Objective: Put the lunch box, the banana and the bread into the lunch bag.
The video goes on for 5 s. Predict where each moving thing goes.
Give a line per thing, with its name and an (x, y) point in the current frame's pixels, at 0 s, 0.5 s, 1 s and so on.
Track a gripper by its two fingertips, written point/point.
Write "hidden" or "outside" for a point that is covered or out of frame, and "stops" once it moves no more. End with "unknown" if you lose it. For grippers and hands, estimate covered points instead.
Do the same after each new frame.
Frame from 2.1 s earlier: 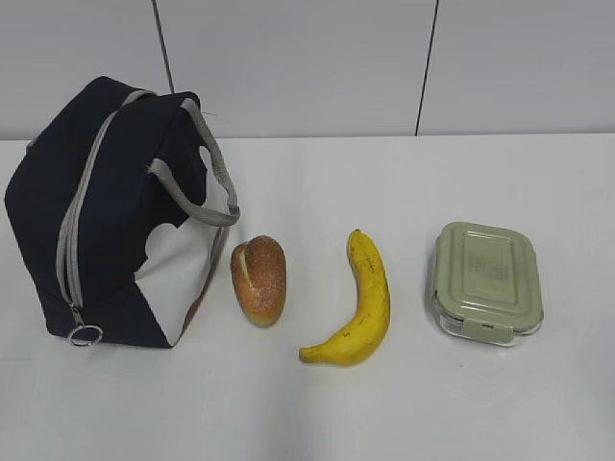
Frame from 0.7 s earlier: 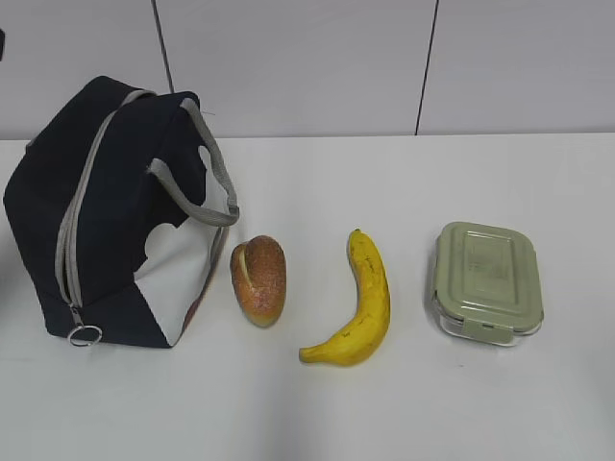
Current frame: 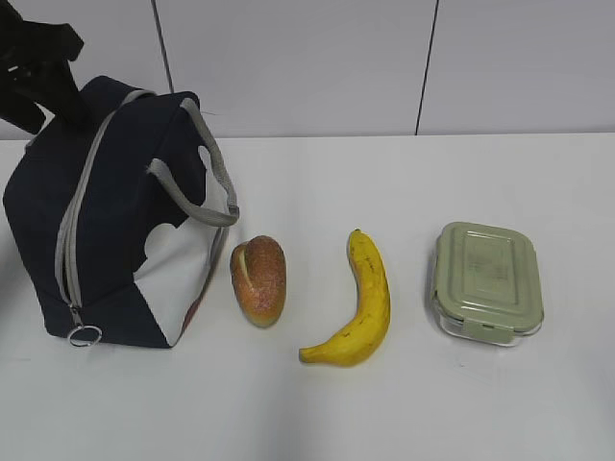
navy lunch bag: (119, 213) (118, 213) (124, 215) (141, 212) (150, 209) (152, 209) stops
robot's left gripper: (46, 125)/(82, 121) (59, 131)/(72, 130) (82, 146)/(82, 146) (105, 141)/(106, 141) (120, 136)/(120, 136) (128, 132)/(129, 132) stops
robot's right gripper: outside outside outside outside outside outside outside outside (549, 255)/(600, 266) (540, 258)/(587, 263) (578, 254)/outside

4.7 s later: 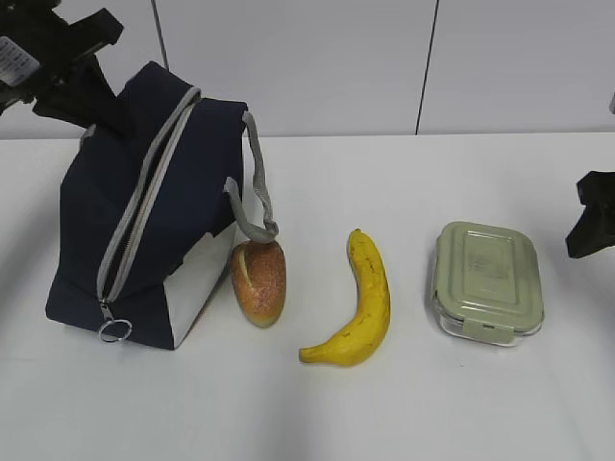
green-lidded lunch box: (487, 283) (487, 283) (487, 283) (487, 283) (487, 283) (487, 283) (487, 283) (485, 283) (484, 281) (470, 247) (450, 208)
robot's right gripper: (574, 253)/outside (545, 260)/(578, 271) (536, 264)/(557, 286) (537, 263)/(558, 285) (527, 262)/(553, 291) (517, 267)/(539, 295) (502, 280)/(524, 306) (504, 280)/(518, 298) (503, 277)/(516, 295) (503, 245)/(517, 265) (474, 206)/(487, 230)

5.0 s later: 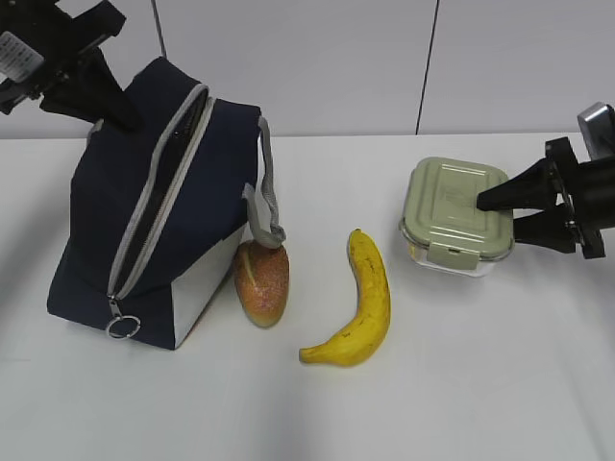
navy lunch bag: (160, 206) (169, 203) (176, 203) (183, 202) (191, 202) (188, 202) (186, 203) stops
green-lidded lunch box: (456, 216) (371, 114) (283, 97) (218, 121) (248, 171) (218, 171) (184, 206) (171, 229) (175, 240) stops
brown bread roll: (261, 281) (267, 281) (275, 280) (284, 279) stops
robot's left gripper: (137, 126)/(137, 126) (143, 121)/(144, 121) (150, 115)/(151, 115) (154, 120)/(154, 120) (155, 119)/(155, 119) (155, 120)/(155, 120) (153, 122)/(153, 121) (143, 128)/(143, 128) (140, 130)/(140, 130) stops
robot's right gripper: (477, 210)/(491, 234) (405, 109)/(419, 139) (299, 18)/(316, 59) (246, 103)/(268, 136) (269, 155)/(295, 177) (229, 154)/(261, 170) (185, 182)/(218, 196) (168, 217)/(201, 228) (167, 209)/(211, 227) (230, 86)/(269, 112) (315, 36)/(362, 44)

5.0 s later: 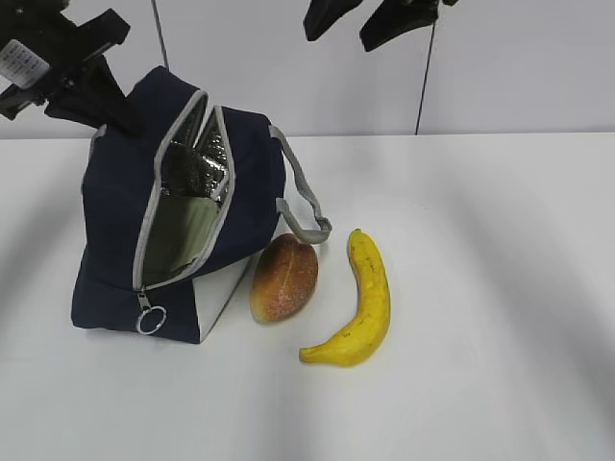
yellow banana: (357, 303) (357, 303) (357, 303) (357, 304) (357, 306) (357, 308) (399, 296) (434, 269) (385, 164) (263, 113) (231, 145)
robot's right gripper: (315, 36)/(362, 44) (395, 143)/(445, 139) (401, 249)/(449, 242) (361, 268)/(406, 268) (350, 282)/(394, 282) (348, 286)/(377, 285) (356, 285)/(381, 283) (411, 242)/(434, 231) (370, 135)/(397, 131) (256, 86)/(282, 99) (205, 143)/(228, 155)

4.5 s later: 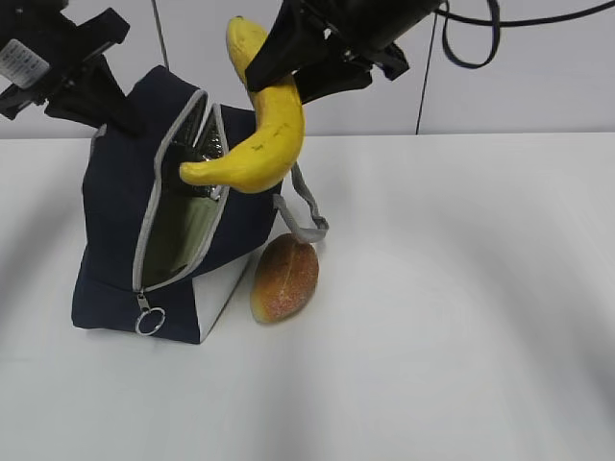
navy lunch bag: (183, 206) (183, 206) (184, 206) (184, 206) (179, 206) (173, 208) stops
yellow banana: (258, 111) (229, 146) (201, 181) (175, 213) (158, 229) (155, 230) stops
brown bread roll: (284, 279) (284, 279) (284, 279) (284, 279) (284, 279) (284, 279) (284, 279) (284, 279) (287, 278) (295, 277) (303, 276)
robot's left gripper: (139, 131)/(140, 131) (140, 131)/(140, 130) (140, 131)/(140, 131) (140, 131)/(140, 131) (134, 135)/(134, 135) (125, 140)/(125, 140) stops
robot's right gripper: (253, 86)/(279, 100) (205, 147)/(229, 158) (216, 169)/(240, 173) (179, 179)/(221, 175) (224, 149)/(266, 139) (290, 179)/(335, 165) (305, 273)/(354, 263) (270, 277)/(321, 285) (270, 255)/(318, 269) (266, 264)/(314, 284) (273, 262)/(307, 275)

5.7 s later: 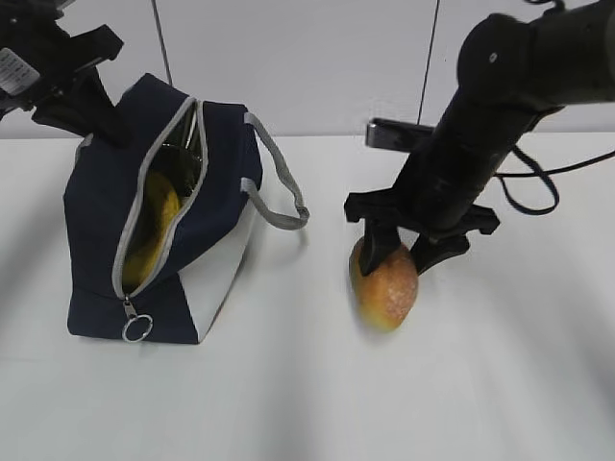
navy lunch bag: (168, 209) (173, 208) (178, 206) (180, 205) (182, 205) (182, 205) (182, 203) (183, 199) (183, 196) (222, 167) (271, 137)
yellow banana: (152, 231) (156, 231) (160, 230) (161, 229) (161, 229) (161, 229) (163, 227) (166, 225) (169, 222) (211, 193) (269, 158)
brown bread roll: (383, 281) (319, 100) (218, 133) (216, 173) (214, 192) (213, 193) (212, 191) (208, 187) (205, 183) (238, 154) (284, 125)
robot's left gripper: (126, 141)/(126, 141) (131, 137)/(131, 137) (136, 134)/(136, 134) (138, 133)/(138, 133) (138, 133)/(138, 133) (138, 133)/(138, 133) (138, 133)/(138, 133) (138, 133)/(138, 133) (138, 133)/(138, 133) (181, 89)/(181, 89) (253, 84)/(253, 84)
robot's right gripper: (363, 274)/(401, 274) (306, 81)/(344, 94) (211, 113)/(247, 130) (190, 155)/(235, 167) (174, 129)/(227, 139) (245, 145)/(277, 143) (272, 147)/(305, 151) (251, 165)/(276, 177) (252, 159)/(252, 160) (281, 90)/(281, 90) (324, 73)/(325, 74)

